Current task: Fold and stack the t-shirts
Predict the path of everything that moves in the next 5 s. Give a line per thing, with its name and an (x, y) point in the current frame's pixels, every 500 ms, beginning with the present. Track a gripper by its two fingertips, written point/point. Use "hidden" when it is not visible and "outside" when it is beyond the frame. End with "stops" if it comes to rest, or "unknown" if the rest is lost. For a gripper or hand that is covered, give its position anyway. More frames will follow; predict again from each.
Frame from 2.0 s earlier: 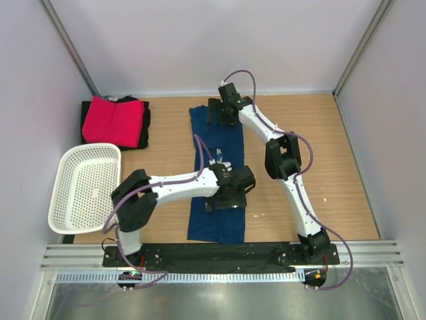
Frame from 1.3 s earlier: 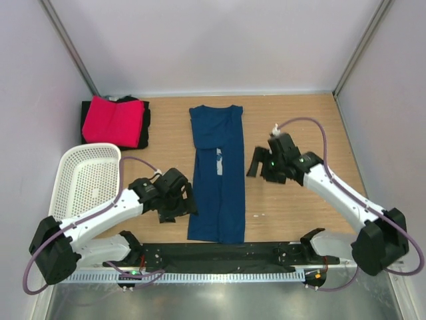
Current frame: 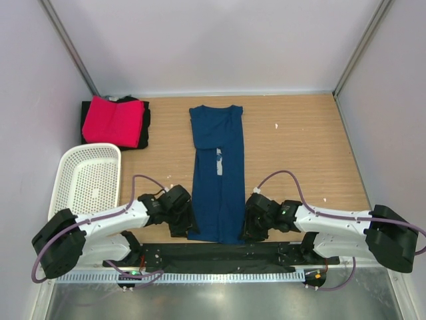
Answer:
navy blue t-shirt: (218, 174) (218, 173) (218, 162) (218, 152) stops
robot's left gripper: (188, 236)/(199, 232) (191, 236)/(191, 236) (193, 206)/(193, 206) (193, 171)/(193, 171) (194, 159)/(194, 159) (197, 154)/(197, 154) (189, 148)/(205, 142) (186, 180)/(202, 175) (187, 192)/(200, 188) (191, 188)/(200, 185) (196, 185)/(196, 185)
robot's right gripper: (239, 239)/(245, 240) (244, 239)/(244, 239) (240, 205)/(240, 205) (243, 171)/(243, 171) (240, 157)/(240, 157) (240, 150)/(240, 150) (238, 144)/(249, 147) (226, 164)/(239, 164) (239, 186)/(251, 187) (239, 187)/(249, 188) (244, 187)/(244, 187)

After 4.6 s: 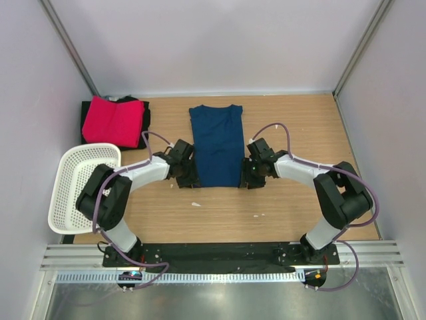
navy blue t-shirt: (218, 147) (218, 151) (221, 172) (221, 159) (223, 156) (220, 150) (220, 148) (220, 148) (220, 148) (203, 142) (182, 134)
robot's left gripper: (192, 186)/(199, 184) (197, 189)/(197, 189) (196, 209)/(196, 209) (194, 164)/(194, 164) (198, 146)/(198, 146) (193, 136)/(193, 136) (186, 132)/(200, 126) (188, 153)/(204, 147) (192, 155)/(206, 150) (200, 145)/(201, 145) (170, 124)/(171, 124)
robot's right gripper: (239, 186)/(248, 187) (245, 189)/(245, 189) (253, 208)/(253, 208) (252, 165)/(252, 165) (252, 142)/(252, 142) (242, 125)/(243, 125) (236, 123)/(247, 125) (236, 130)/(245, 131) (238, 142)/(258, 145) (259, 136)/(279, 142) (265, 149)/(285, 156)

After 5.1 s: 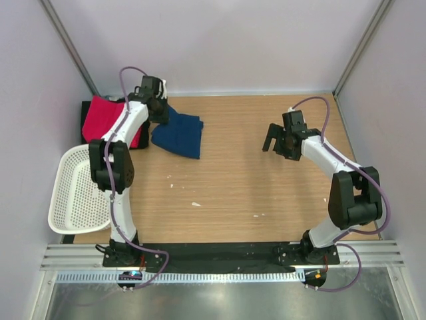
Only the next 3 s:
navy blue t-shirt: (178, 133) (159, 128) (140, 123) (120, 117) (121, 123) stops
robot's left gripper: (166, 123)/(166, 123) (135, 107)/(135, 107) (114, 105)/(115, 105) (95, 106)/(99, 105) (85, 124)/(107, 115) (105, 144)/(126, 131) (129, 176)/(148, 167)
robot's right gripper: (265, 150)/(285, 157) (264, 152)/(284, 159) (263, 154)/(283, 160) (260, 154)/(280, 160) (259, 149)/(279, 155) (266, 128)/(287, 134) (275, 156)/(295, 161)

